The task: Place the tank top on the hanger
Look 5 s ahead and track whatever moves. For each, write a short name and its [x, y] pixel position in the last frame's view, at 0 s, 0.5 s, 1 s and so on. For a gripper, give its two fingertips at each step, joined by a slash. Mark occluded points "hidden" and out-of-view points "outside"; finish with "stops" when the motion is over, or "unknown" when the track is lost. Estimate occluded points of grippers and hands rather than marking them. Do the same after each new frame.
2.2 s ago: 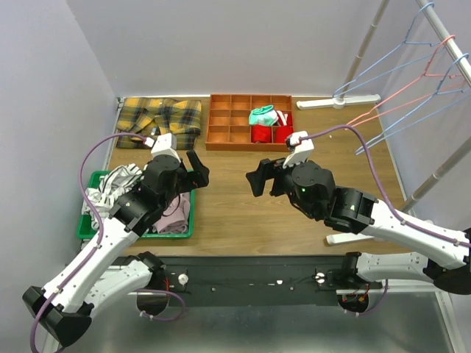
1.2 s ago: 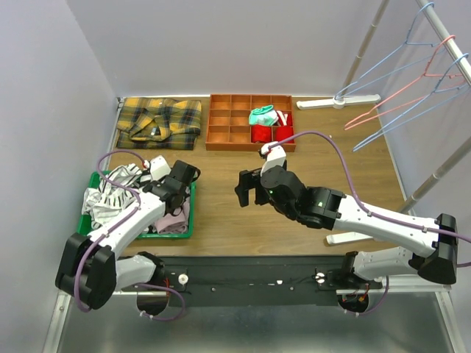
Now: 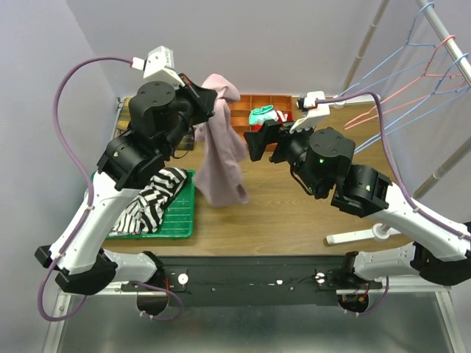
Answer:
pink tank top: [221, 146] [244, 165] [240, 184] [238, 182] [238, 175] [237, 168] [238, 168] [238, 167] [239, 155] [254, 118] [261, 171]
robot's left gripper: [214, 91]/[214, 91] [219, 151]/[232, 148] [206, 164]/[220, 160] [203, 172]/[215, 169] [198, 152]/[208, 150] [199, 180]/[208, 177] [206, 148]/[216, 144] [212, 150]/[217, 148] [206, 128]/[206, 128] [189, 65]/[189, 65] [218, 148]/[218, 148]
robot's right gripper: [246, 131]/[276, 126] [248, 181]/[274, 174] [272, 217]/[286, 213] [254, 204]/[254, 204] [236, 106]/[236, 106] [268, 156]/[268, 156] [274, 166]/[274, 166] [274, 165]/[274, 165] [270, 122]/[270, 122] [314, 49]/[314, 49] [283, 146]/[289, 146]

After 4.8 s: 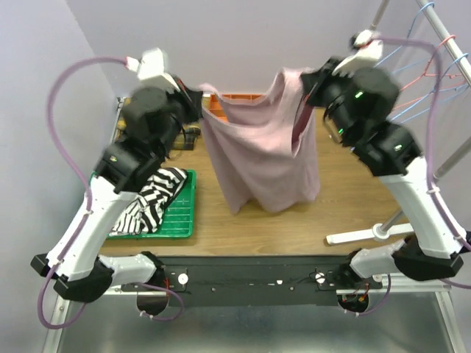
pink tank top: [265, 147] [255, 204] stops
blue wire hanger: [425, 107] [424, 107] [421, 104] [423, 107] [425, 105] [425, 103] [426, 99] [424, 93] [415, 96] [393, 117] [346, 128]
robot's left gripper: [202, 92]/[202, 92] [216, 149]/[228, 148] [267, 81]/[279, 88] [330, 114]/[337, 124] [359, 133]/[364, 141] [365, 134]/[367, 139] [365, 134]/[365, 134] [362, 129]/[362, 129] [356, 124]/[356, 124] [330, 146]/[330, 146] [289, 157]/[289, 157]
robot's right gripper: [302, 75]/[302, 75] [280, 170]/[298, 170] [278, 198]/[294, 198] [280, 213]/[295, 213] [278, 212]/[293, 213] [278, 211]/[293, 212] [278, 212]/[294, 213] [279, 211]/[294, 213] [279, 210]/[295, 211] [280, 210]/[297, 211] [277, 223]/[293, 225]

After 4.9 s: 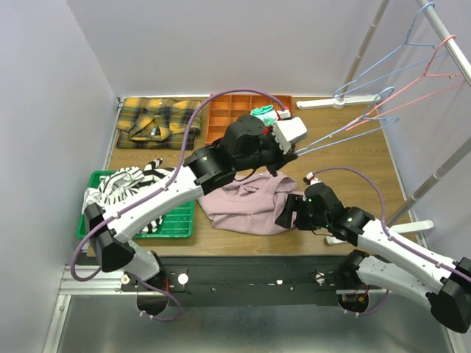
pink tank top: [255, 204] [255, 204] [255, 204] [255, 204] [257, 203] [259, 200] [261, 196] [263, 195] [266, 195] stops
blue wire hanger: [355, 126] [310, 134] [266, 148] [232, 160] [233, 172] [239, 171] [242, 170] [249, 167] [260, 162] [271, 160] [274, 166]
robot's left gripper: [298, 156]/[298, 156] [261, 167]/[261, 167] [220, 182]/[220, 182] [195, 198]/[195, 198] [196, 205]/[196, 205] [201, 208]/[201, 208] [199, 211]/[199, 211] [208, 211]/[208, 211] [225, 204]/[225, 204] [238, 198]/[238, 198] [242, 200]/[242, 200]
robot's right gripper: [277, 221]/[293, 223] [281, 228]/[298, 230] [280, 202]/[294, 204] [274, 180]/[286, 184] [276, 169]/[276, 169] [276, 153]/[276, 153] [272, 139]/[272, 139] [264, 142]/[264, 142] [273, 148]/[273, 148] [287, 162]/[303, 163] [267, 154]/[283, 152]

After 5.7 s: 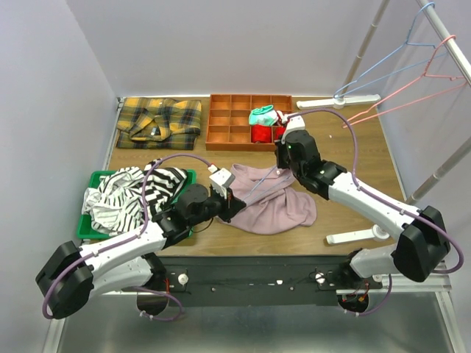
blue wire hanger: [278, 176] [280, 180] [280, 178] [280, 176] [279, 174] [278, 171] [278, 171] [277, 169] [275, 163] [271, 159] [260, 159]
robot's left gripper: [246, 204]/[246, 204] [238, 191]/[245, 193] [231, 171]/[238, 171] [231, 168]/[237, 167] [231, 171]/[232, 171] [234, 165]/[241, 163] [233, 166]/[238, 166] [230, 173]/[230, 173] [224, 170]/[224, 170] [228, 165]/[228, 165] [228, 167]/[228, 167]
robot's right gripper: [277, 151]/[277, 151] [287, 156]/[287, 156] [292, 153]/[292, 153] [293, 152]/[293, 152] [293, 149]/[293, 149] [293, 149]/[293, 149] [294, 149]/[294, 149] [297, 146]/[297, 146] [298, 143]/[298, 143] [292, 141]/[292, 141] [277, 142]/[277, 142]

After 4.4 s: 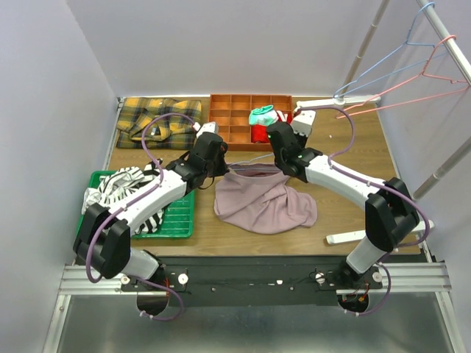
pink tank top: [263, 199] [263, 199] [262, 196] [263, 190] [261, 172] [260, 156] [264, 150] [265, 148] [267, 147] [270, 140] [283, 114]
blue wire hanger: [273, 159] [263, 161] [252, 151] [248, 142] [254, 131] [260, 125] [267, 111] [268, 106] [270, 103] [274, 88] [290, 54]
robot's left gripper: [226, 166]/[226, 166] [228, 167]/[228, 167] [230, 153]/[230, 153] [205, 137]/[219, 136] [191, 92]/[207, 94] [210, 103]/[225, 111] [220, 137]/[231, 144] [227, 136]/[234, 142] [237, 137]/[237, 137] [240, 129]/[240, 129] [254, 90]/[254, 90]
robot's right gripper: [295, 140]/[295, 140] [282, 143]/[282, 143] [259, 133]/[259, 133] [258, 117]/[258, 117] [266, 48]/[266, 48] [252, 97]/[252, 97] [265, 78]/[265, 78] [263, 76]/[263, 76] [263, 78]/[266, 77] [257, 100]/[288, 94] [271, 139]/[299, 133]

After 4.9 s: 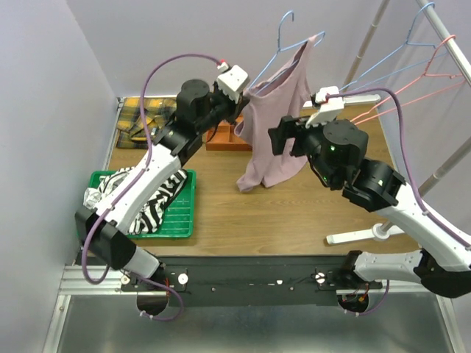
pink tank top: [276, 121] [311, 89] [330, 81] [334, 88] [328, 100] [324, 105] [323, 105] [324, 102] [326, 100] [330, 95] [341, 92]
blue wire hanger: [283, 61] [319, 29] [337, 20] [342, 33] [334, 50] [330, 55] [332, 54] [333, 51] [336, 46] [343, 43] [362, 45]
robot's left gripper: [249, 98]/[249, 98] [280, 66]/[280, 66] [301, 48]/[301, 48] [304, 67]/[304, 67] [290, 83]/[290, 83] [291, 81]/[291, 81] [292, 83]/[292, 83] [296, 83]/[296, 83] [295, 81]/[298, 85] [287, 75]/[294, 85] [265, 79]/[274, 89]
robot's right gripper: [270, 129]/[299, 123] [264, 181]/[288, 172] [260, 189]/[282, 180] [254, 196]/[275, 187] [261, 117]/[285, 115] [302, 56]/[317, 64] [301, 56]/[311, 64] [288, 66]/[294, 70] [296, 68]/[296, 68] [300, 59]/[300, 59] [323, 46]/[323, 46]

